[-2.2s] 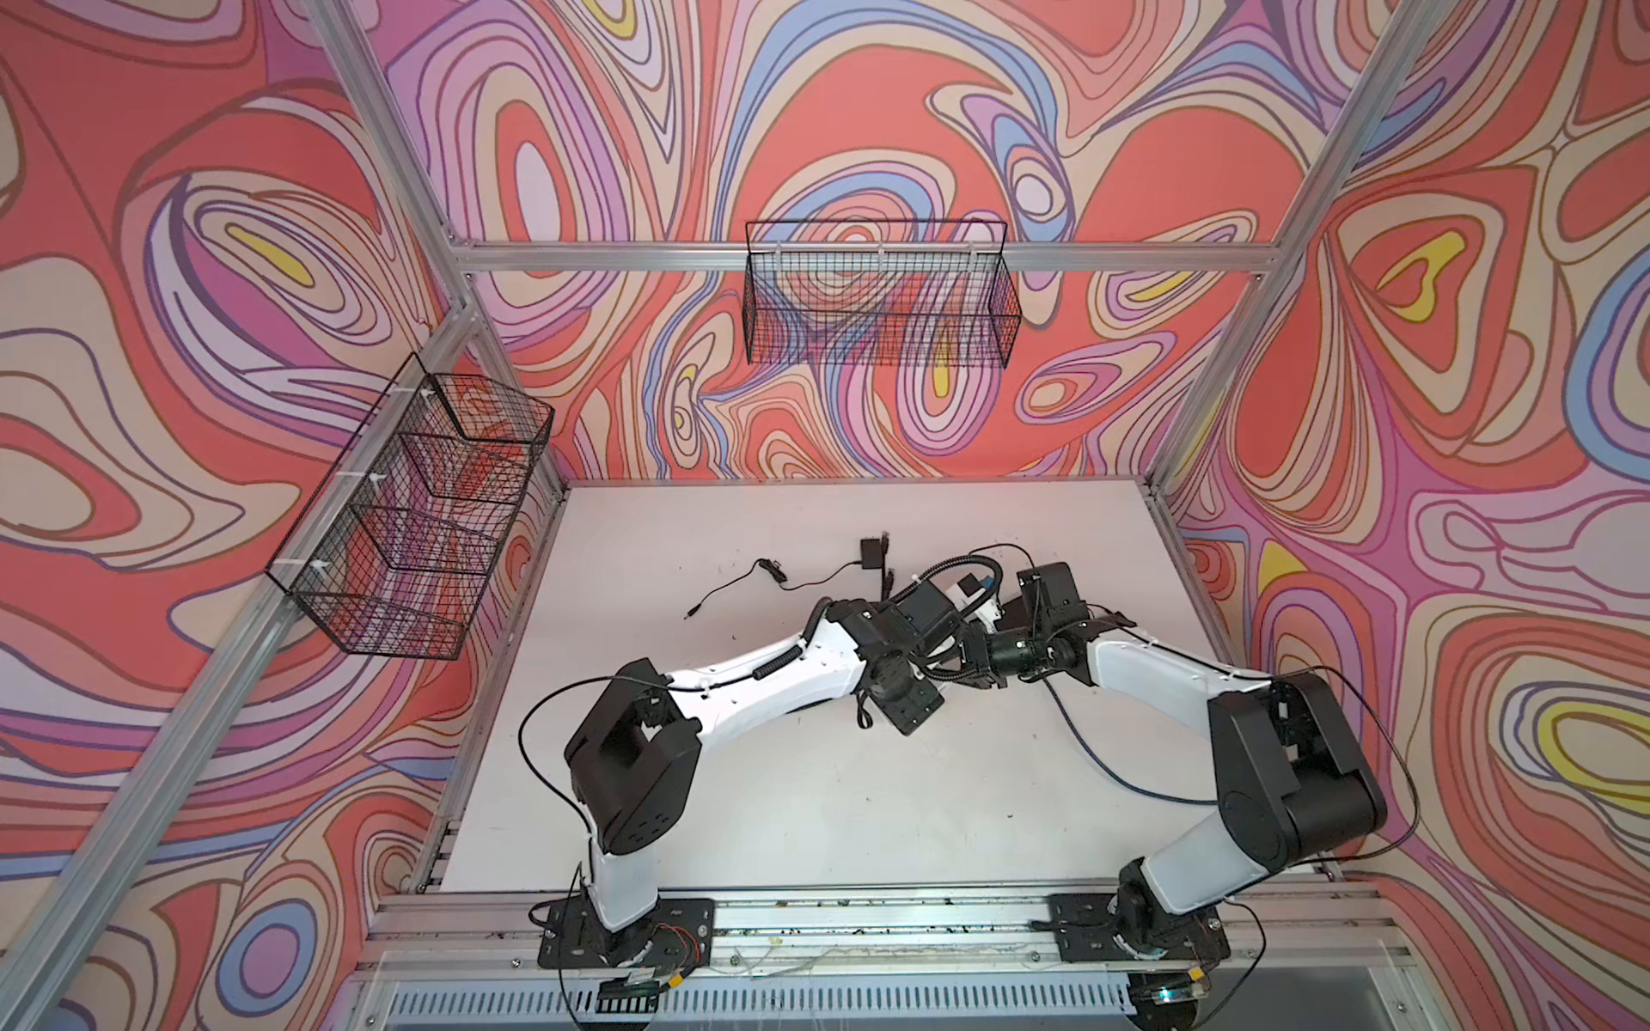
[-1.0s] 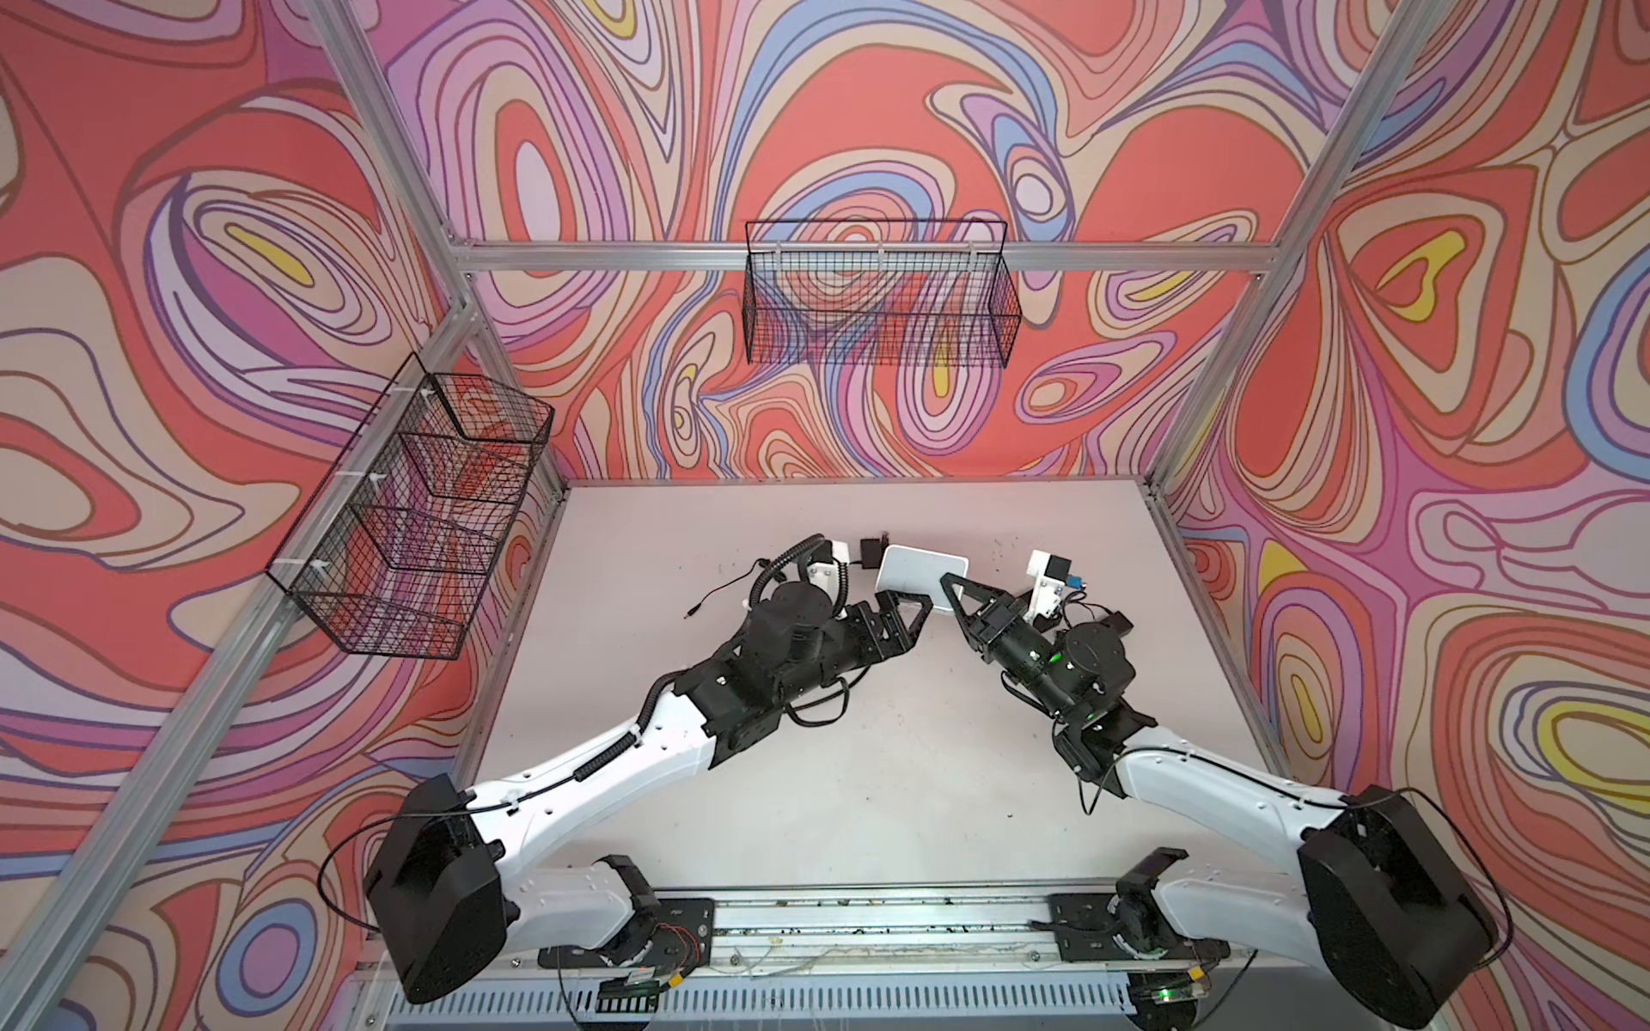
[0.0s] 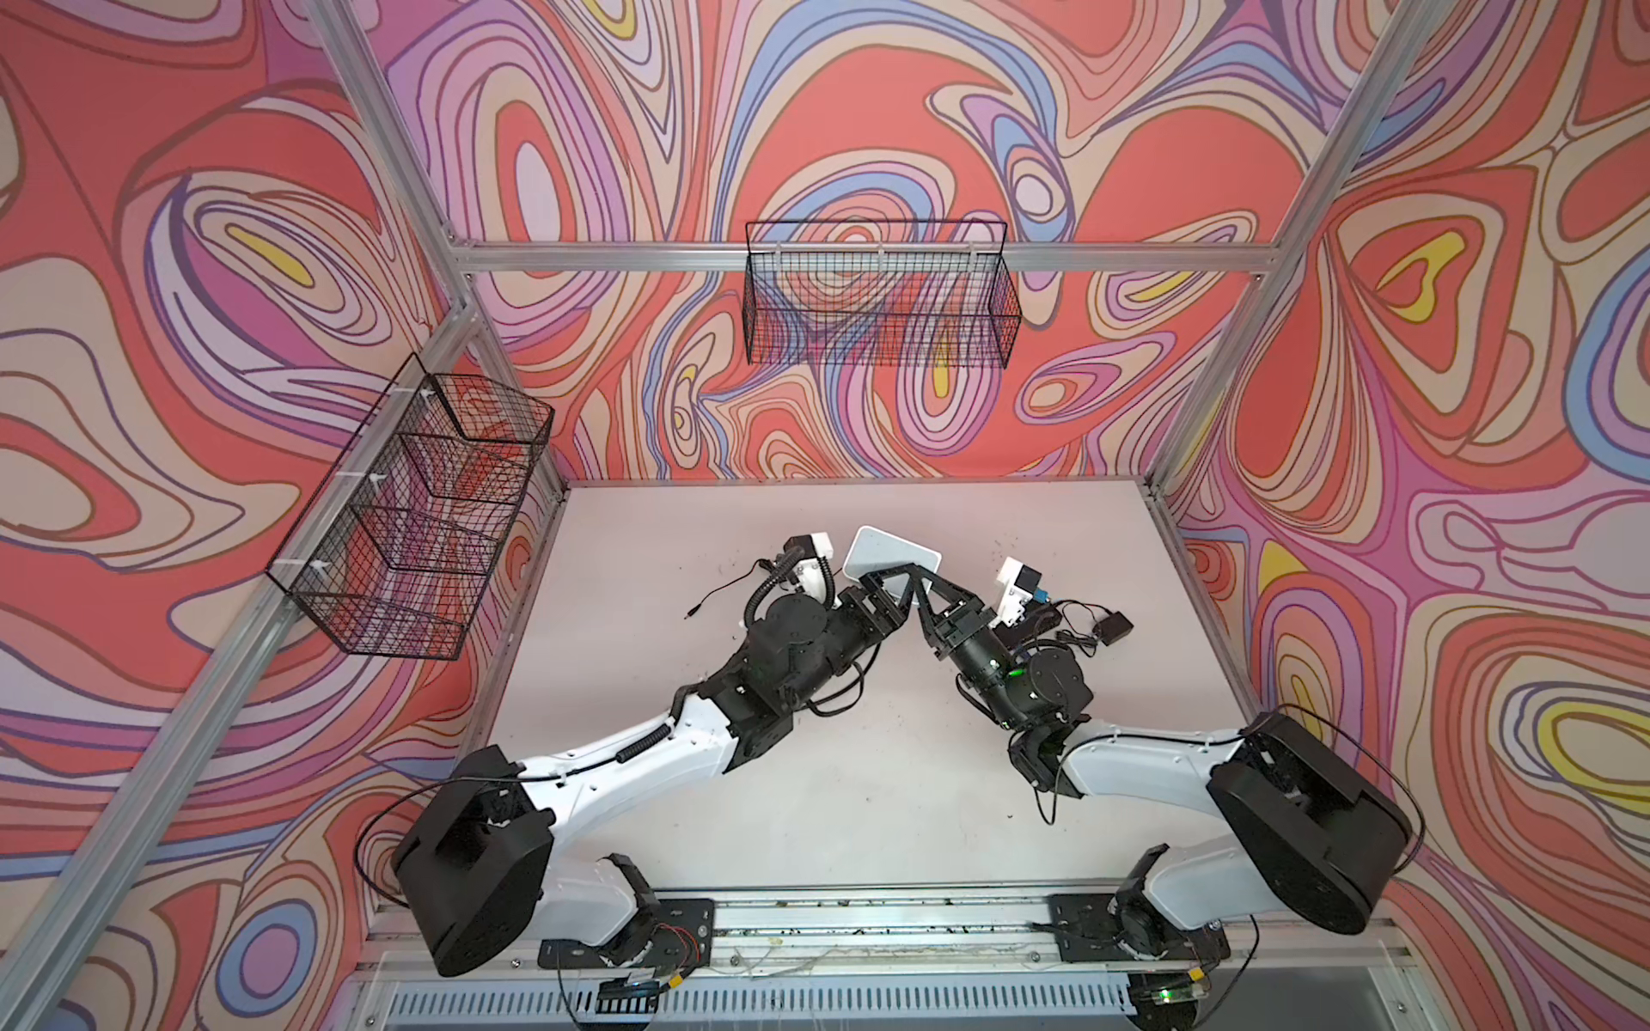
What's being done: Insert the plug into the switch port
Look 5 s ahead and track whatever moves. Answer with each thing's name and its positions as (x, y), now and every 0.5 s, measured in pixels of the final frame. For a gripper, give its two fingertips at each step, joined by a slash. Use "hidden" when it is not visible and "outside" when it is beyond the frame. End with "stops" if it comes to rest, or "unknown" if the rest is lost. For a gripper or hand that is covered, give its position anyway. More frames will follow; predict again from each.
white network switch: (890, 562) (886, 559) (881, 558) (875, 559) (843, 569) (772, 604) (724, 661) (698, 707) (680, 725) stops
black power adapter with cord and plug: (809, 572) (809, 572) (809, 572) (809, 572) (809, 572) (809, 572) (809, 572) (809, 572) (809, 571) (831, 549) (871, 547)
robot's left gripper: (893, 584)/(918, 568) (887, 575)/(903, 563) (892, 567)/(905, 555) (891, 563)/(899, 554) (869, 573)/(875, 566) (767, 595)/(775, 588) (734, 668)/(744, 661) (708, 715)/(718, 707) (689, 727)/(699, 719) (683, 732)/(693, 724) (689, 742)/(700, 733)
robot's right gripper: (914, 571)/(912, 575) (910, 571)/(908, 574) (902, 570)/(900, 574) (901, 571)/(898, 575) (905, 576)/(909, 589) (849, 567)/(882, 561) (797, 582)/(822, 564) (772, 579)/(797, 561) (772, 579)/(789, 568) (804, 561)/(806, 560) (865, 456)/(867, 456)

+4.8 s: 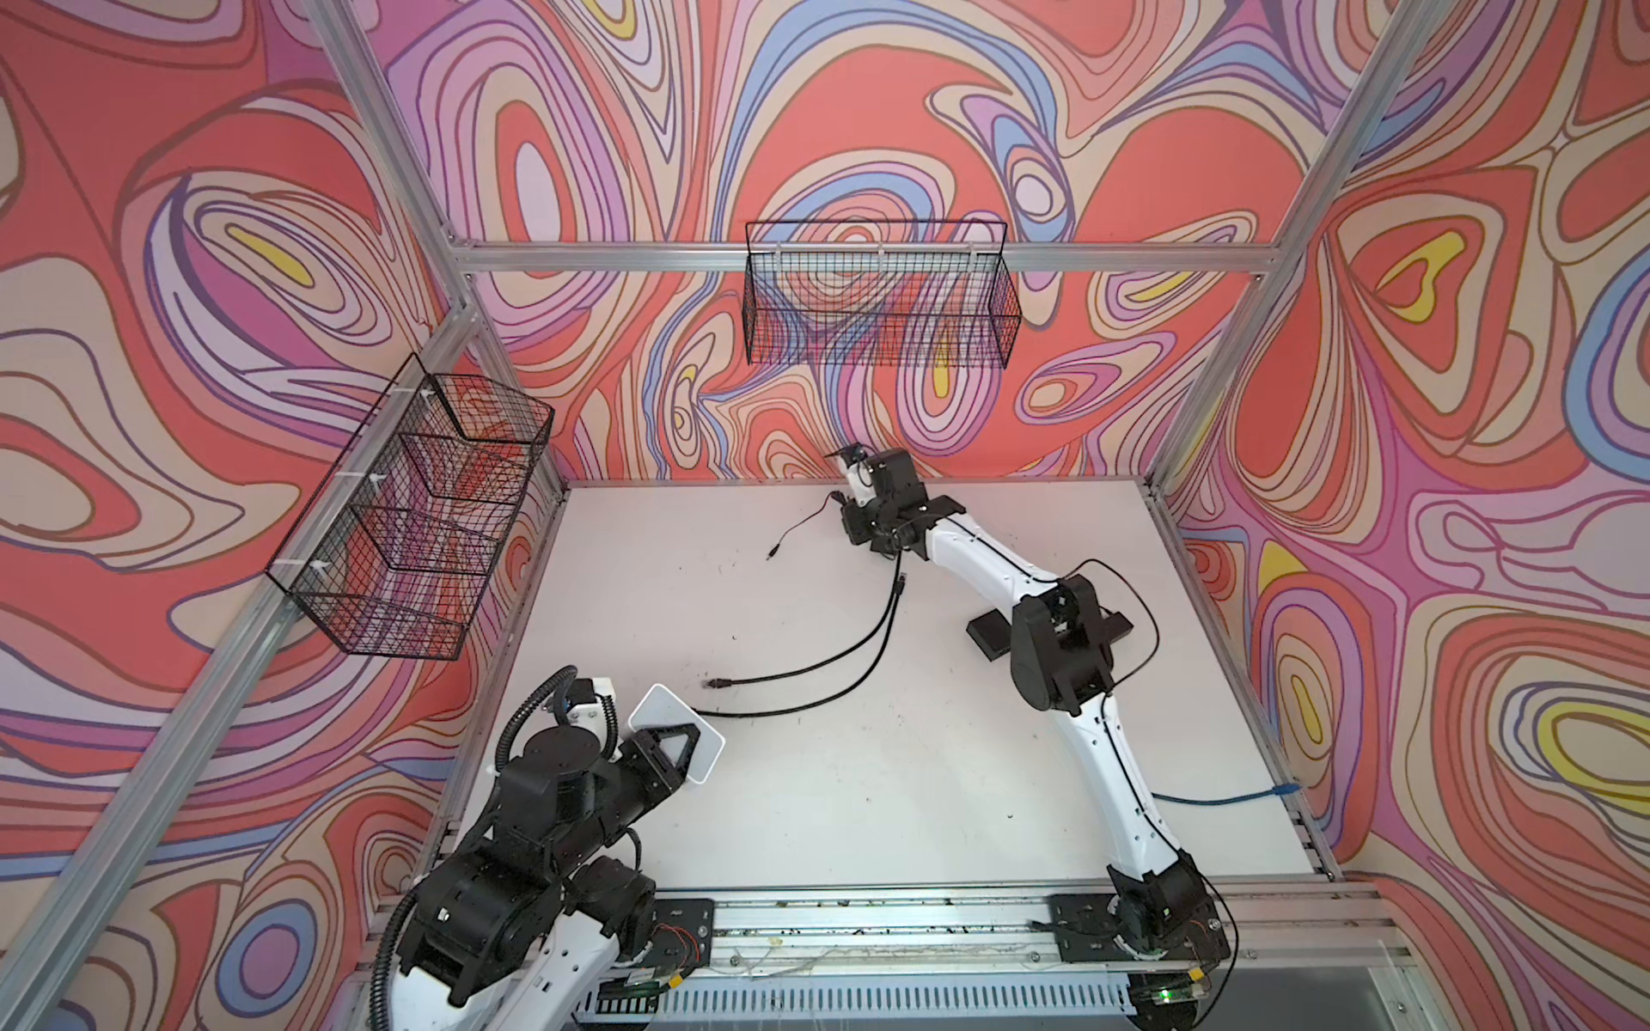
white network switch: (676, 735) (685, 733) (694, 731) (702, 729) stops
black power adapter with cord and plug: (856, 526) (888, 572) (920, 618) (945, 658) (938, 672) (943, 689) (954, 706) (954, 713) stops
robot's left gripper: (685, 737)/(696, 728) (692, 741)/(702, 732) (700, 742)/(710, 733) (712, 732)/(721, 724) stops
robot's right gripper: (847, 512)/(848, 511) (878, 446)/(879, 445) (946, 513)/(947, 512) (952, 628)/(954, 627) (938, 646)/(940, 646) (938, 647)/(940, 648) (970, 699)/(972, 700) (947, 692)/(976, 698) (922, 675)/(951, 667) (898, 683)/(917, 668) (889, 682)/(905, 665)

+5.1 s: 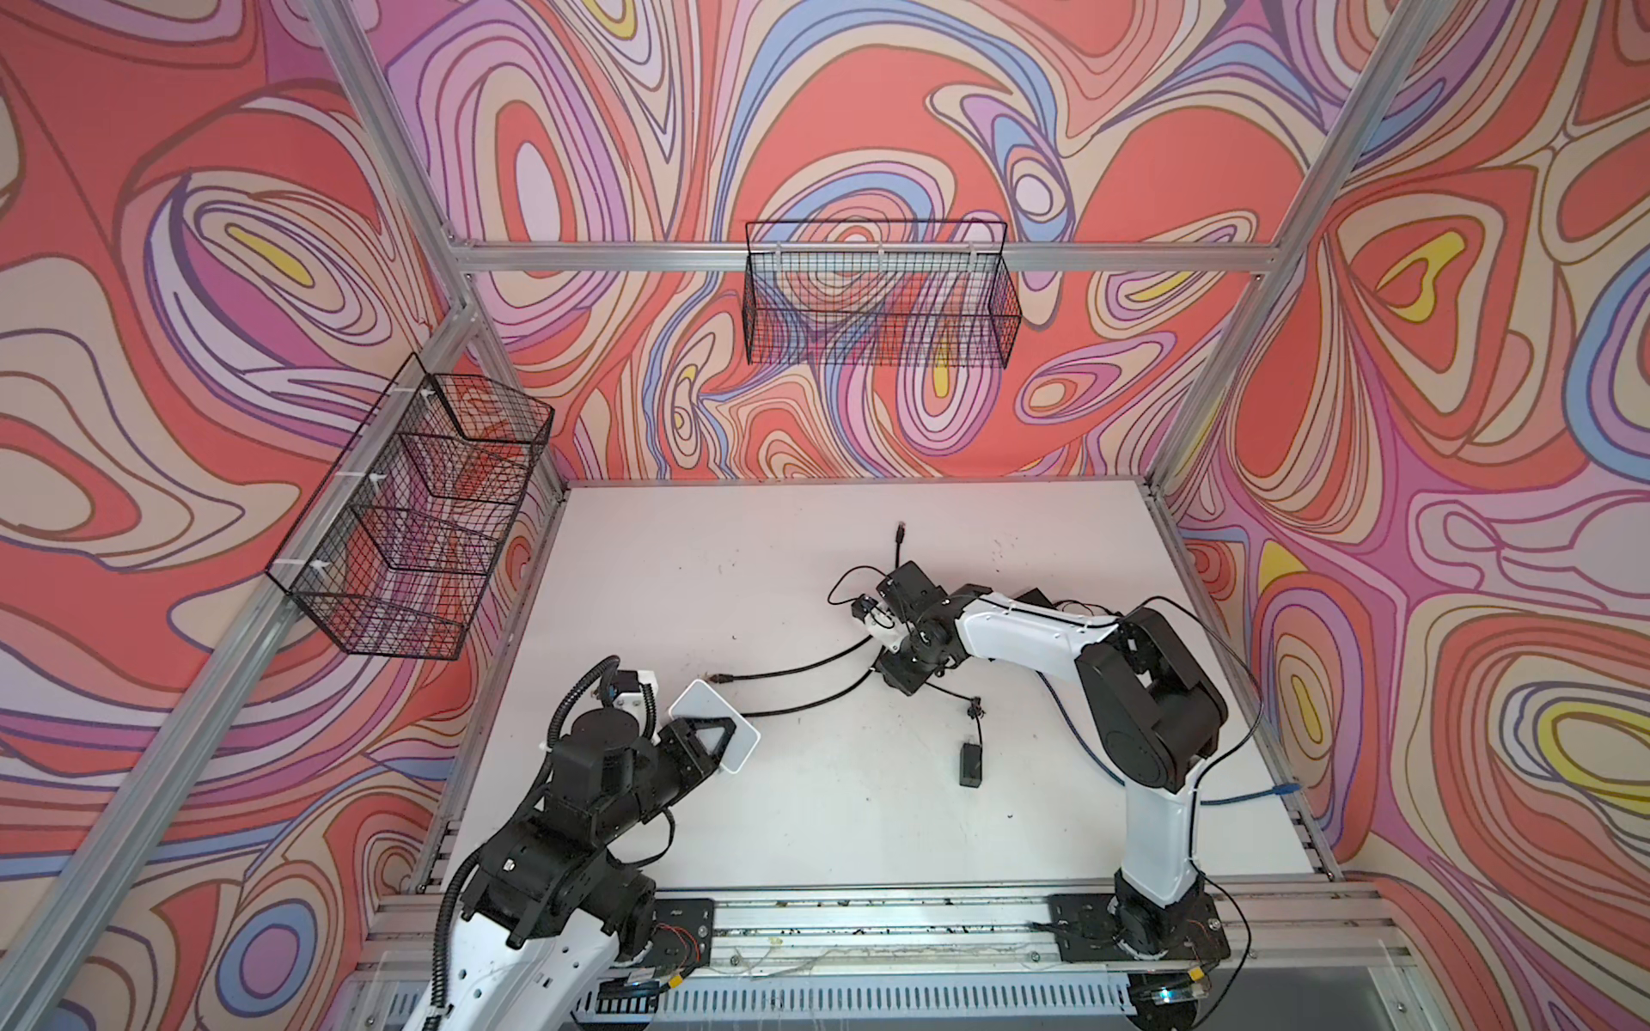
white network switch: (714, 727) (714, 727) (714, 727) (725, 715) (748, 688) (781, 670) (792, 662) stops
black power adapter with cord and plug: (954, 722) (954, 722) (952, 723) (946, 729) (936, 740) stops
robot's left gripper: (723, 732)/(732, 724) (722, 734)/(731, 725) (722, 733)/(731, 725) (723, 734)/(732, 725) (758, 693)/(766, 686) (792, 676)/(800, 669) (802, 670)/(809, 663) stops
robot's right gripper: (888, 683)/(904, 667) (883, 676)/(893, 664) (885, 670)/(885, 669) (879, 671)/(880, 671) (850, 690)/(850, 690) (836, 714)/(836, 714) stops

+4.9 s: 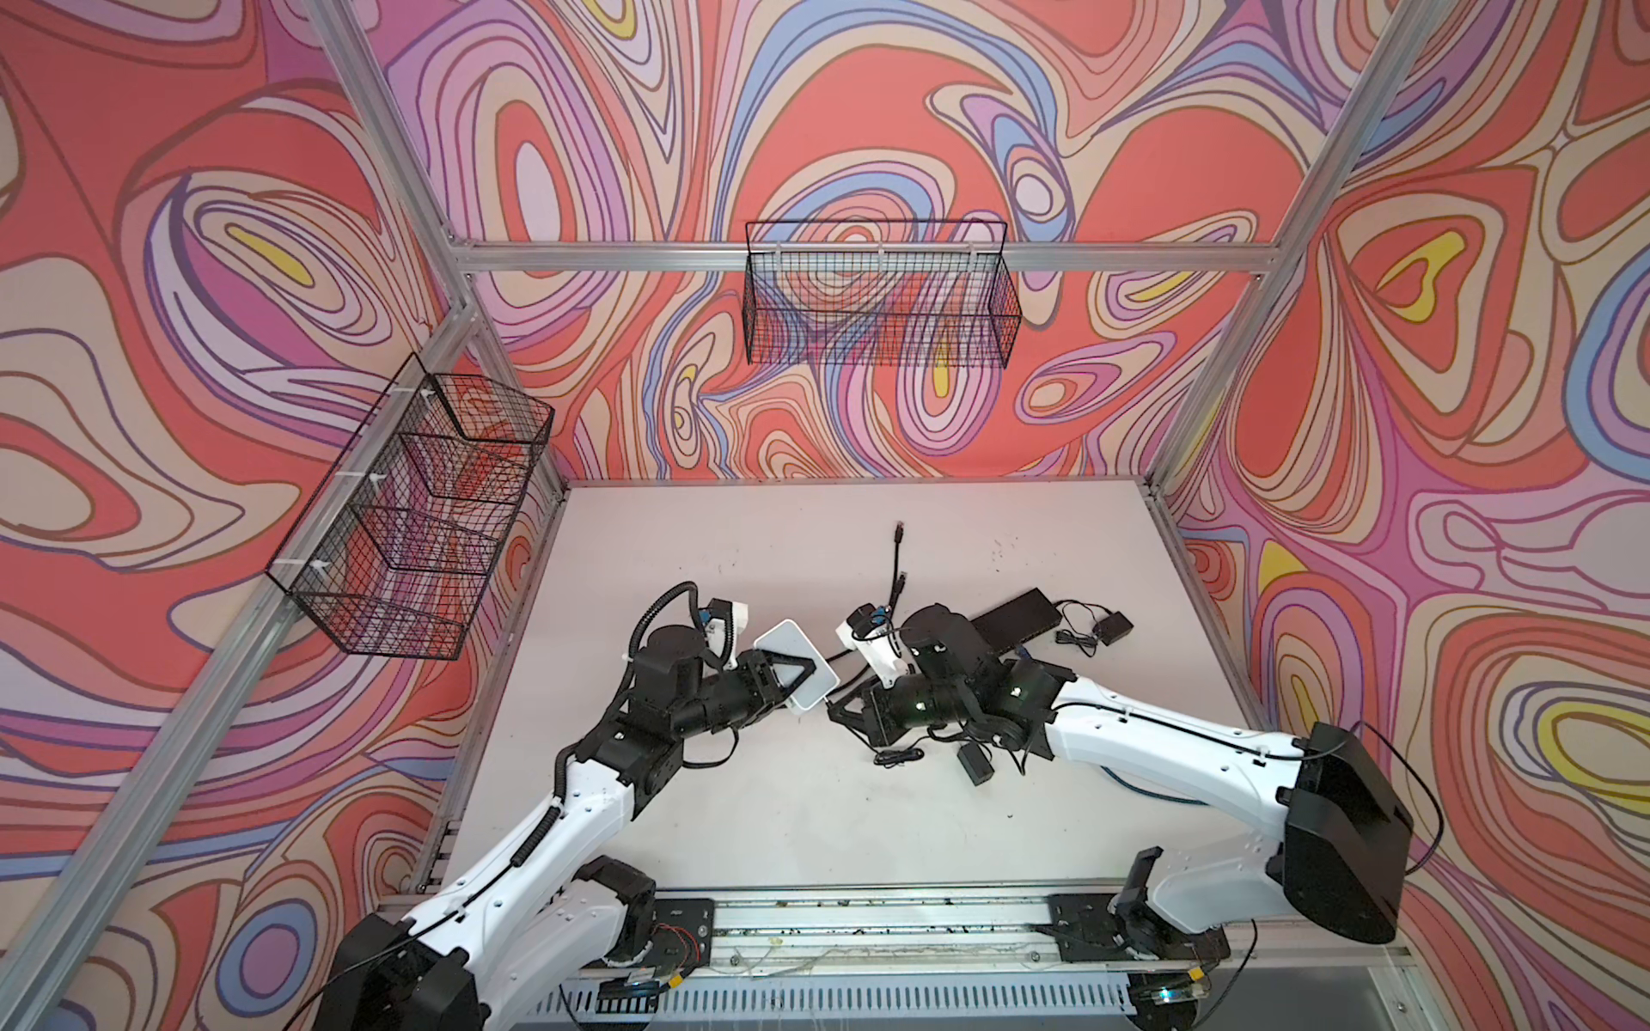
white network switch: (794, 665) (794, 667) (792, 668) (792, 668) (797, 671) (799, 670) (804, 678) (790, 711) (764, 742) (754, 753) (755, 758)
black power adapter with cord and plug: (928, 750) (928, 750) (928, 750) (928, 750) (930, 750) (931, 749) (931, 752) (924, 771) (914, 787) stops
robot's left gripper: (806, 672)/(813, 666) (805, 676)/(812, 669) (806, 675)/(812, 668) (804, 675)/(810, 669) (806, 676)/(812, 671) (815, 680)/(821, 675) (813, 677)/(820, 671) (811, 705)/(819, 699) (771, 752)/(778, 743) (761, 760)/(767, 750) (762, 758)/(779, 730)
robot's right gripper: (831, 713)/(831, 713) (830, 716)/(830, 716) (828, 713)/(828, 713) (826, 710)/(827, 709) (824, 709)/(824, 709) (832, 709)/(832, 708) (828, 704)/(837, 697) (841, 696)/(863, 681) (856, 708)/(881, 695) stops

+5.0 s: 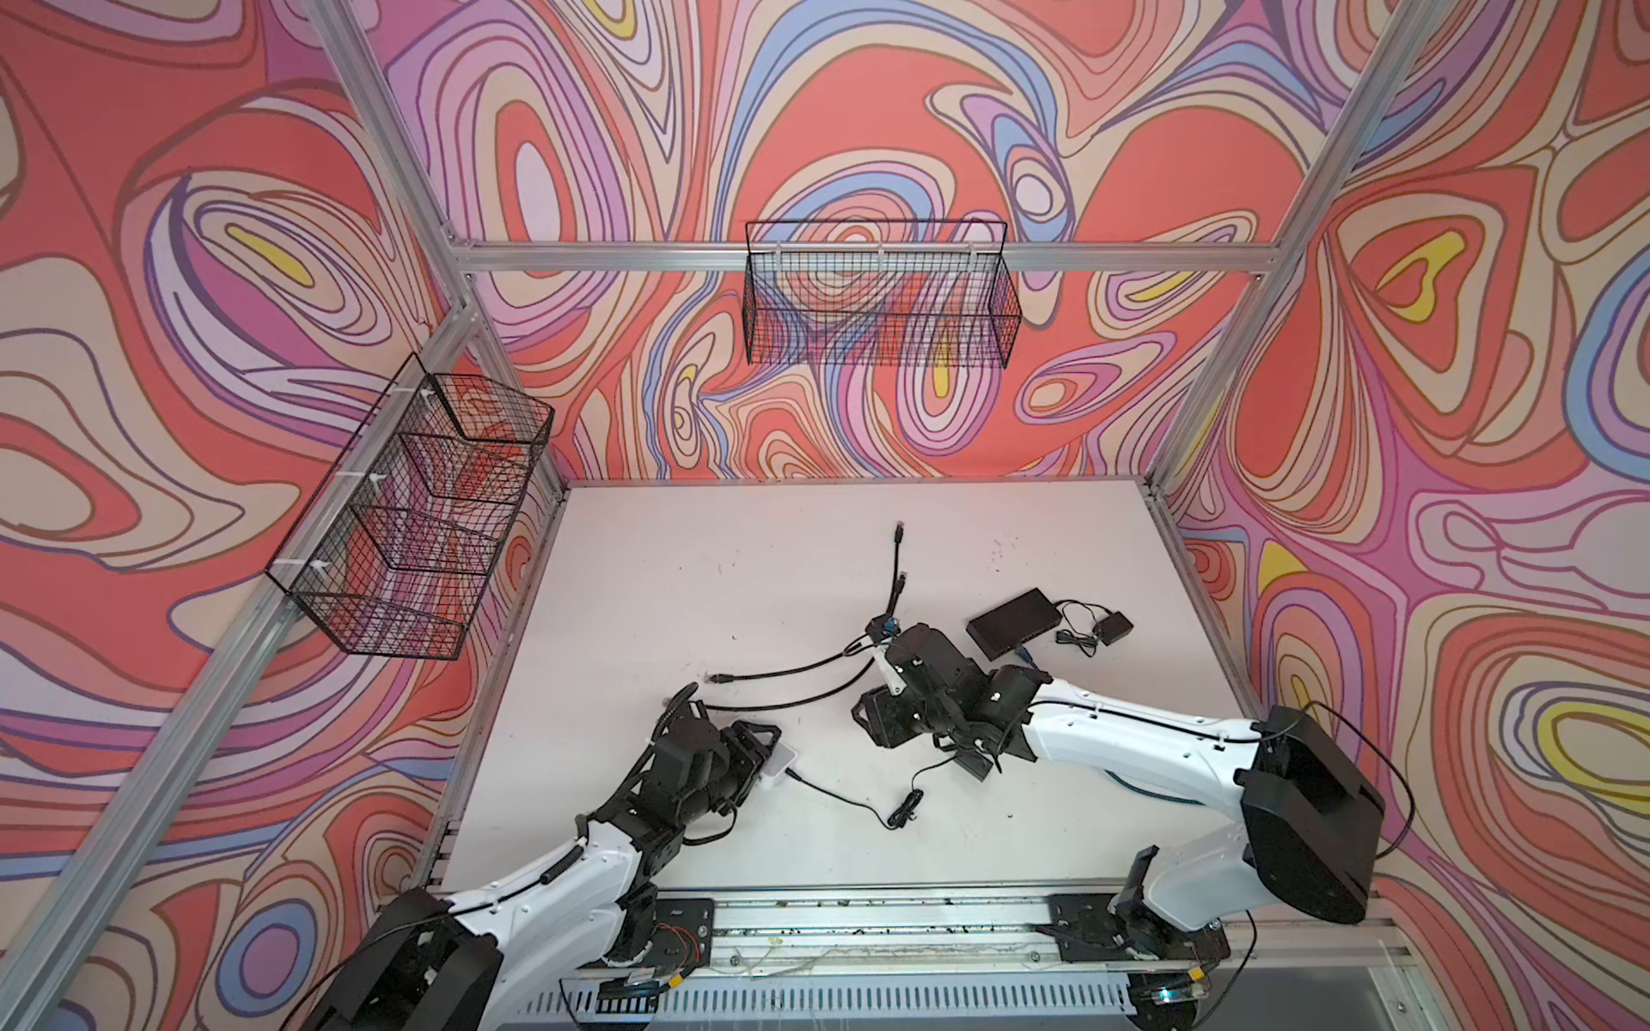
white network switch: (755, 758) (755, 758) (755, 758) (755, 758) (755, 758) (760, 757) (792, 750) (817, 745) (815, 735) (806, 726) (802, 722)
black power adapter with cord and plug: (910, 789) (910, 789) (910, 789) (910, 789) (910, 789) (913, 786) (934, 765) (951, 747) stops
robot's left gripper: (761, 760)/(777, 732) (753, 763)/(780, 716) (675, 794)/(713, 738) (665, 805)/(706, 748) (664, 803)/(698, 742) (677, 798)/(708, 739) (708, 782)/(736, 730) (736, 741)/(769, 704) (771, 730)/(796, 705) (792, 718)/(814, 696) (800, 716)/(818, 696)
robot's right gripper: (854, 714)/(882, 702) (849, 719)/(879, 705) (803, 749)/(836, 726) (756, 791)/(792, 750) (756, 793)/(792, 749) (759, 789)/(785, 749) (827, 769)/(842, 723) (838, 779)/(848, 732) (837, 760)/(844, 712) (830, 747)/(835, 697) (824, 747)/(826, 697)

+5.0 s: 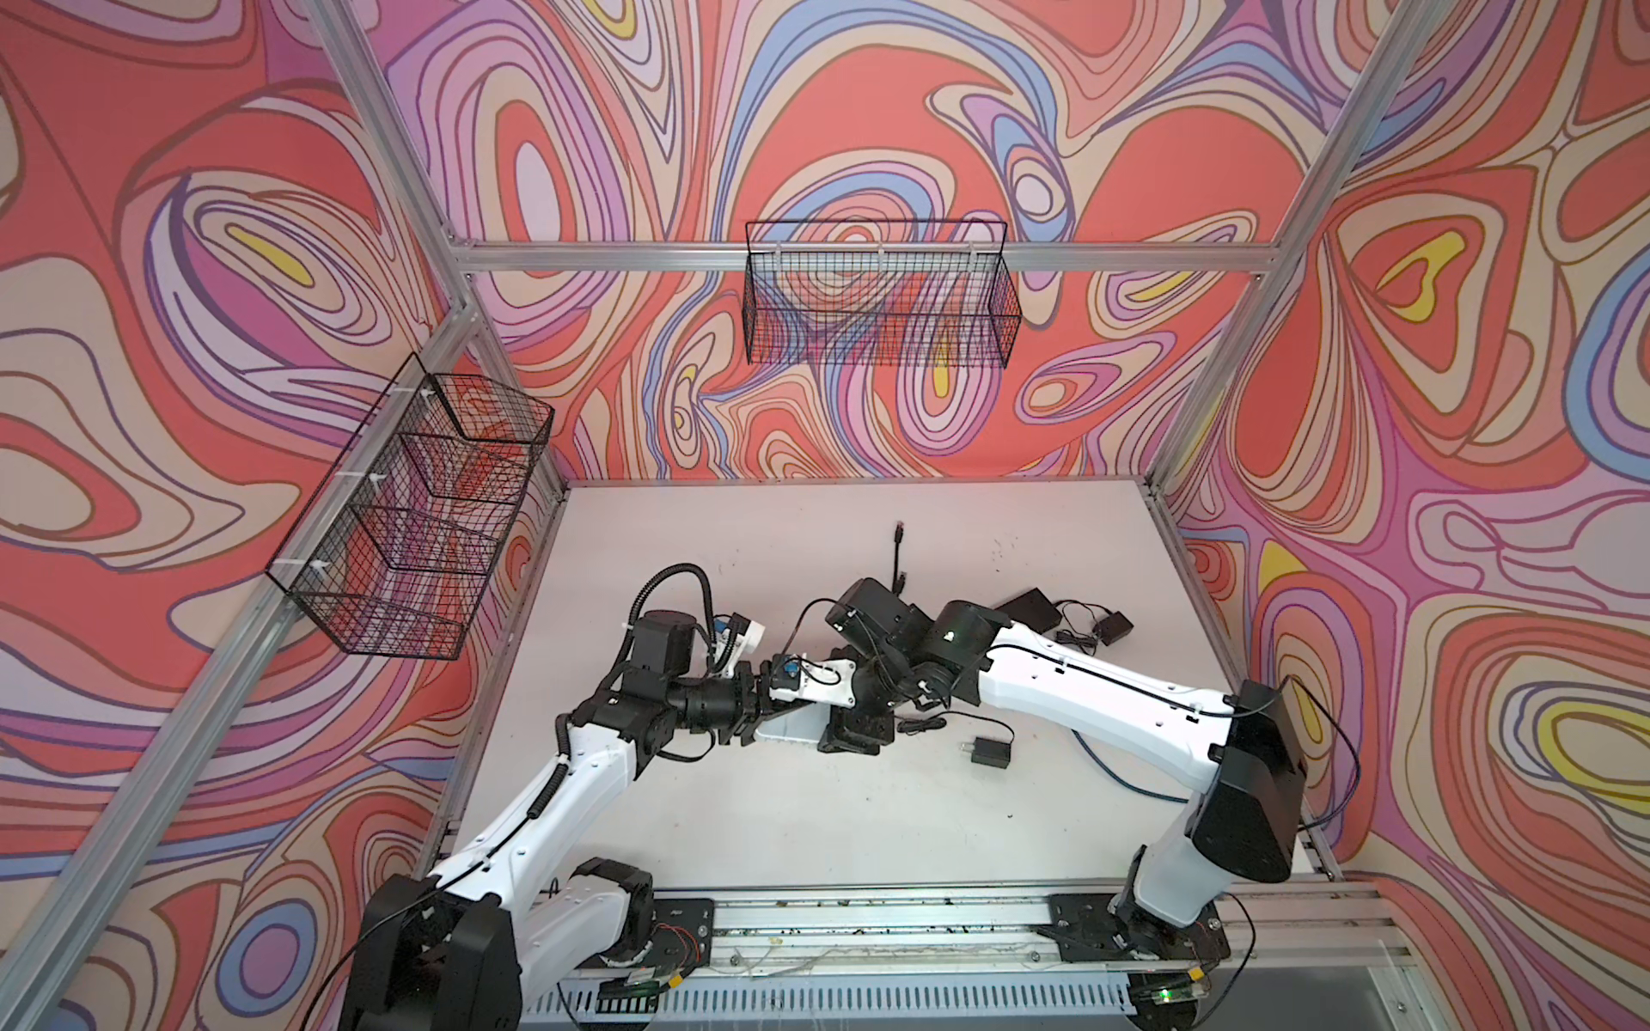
white network switch: (802, 722) (802, 722) (802, 709) (801, 700) (800, 692) (799, 683) (784, 639) (768, 595) (758, 588) (747, 641) (734, 695)
black power adapter with cord and plug: (954, 735) (951, 732) (951, 727) (951, 726) (950, 725) (949, 724) (932, 695) (915, 665) (909, 662) (903, 685) (894, 700)
robot's left gripper: (800, 716)/(818, 696) (804, 716)/(818, 701) (806, 715)/(817, 703) (809, 715)/(816, 709) (809, 704)/(816, 697) (806, 695)/(813, 688) (795, 648)/(803, 640) (778, 604)/(784, 596) (765, 595)/(771, 586) (753, 651)/(759, 642) (737, 713)/(744, 703)
robot's right gripper: (823, 747)/(826, 697) (822, 745)/(823, 695) (823, 734)/(822, 684) (824, 734)/(823, 685) (866, 705)/(882, 653) (906, 623)/(944, 611) (907, 582)/(929, 583) (912, 567)/(931, 568) (899, 579)/(917, 578) (844, 598)/(863, 587) (811, 649)/(825, 630)

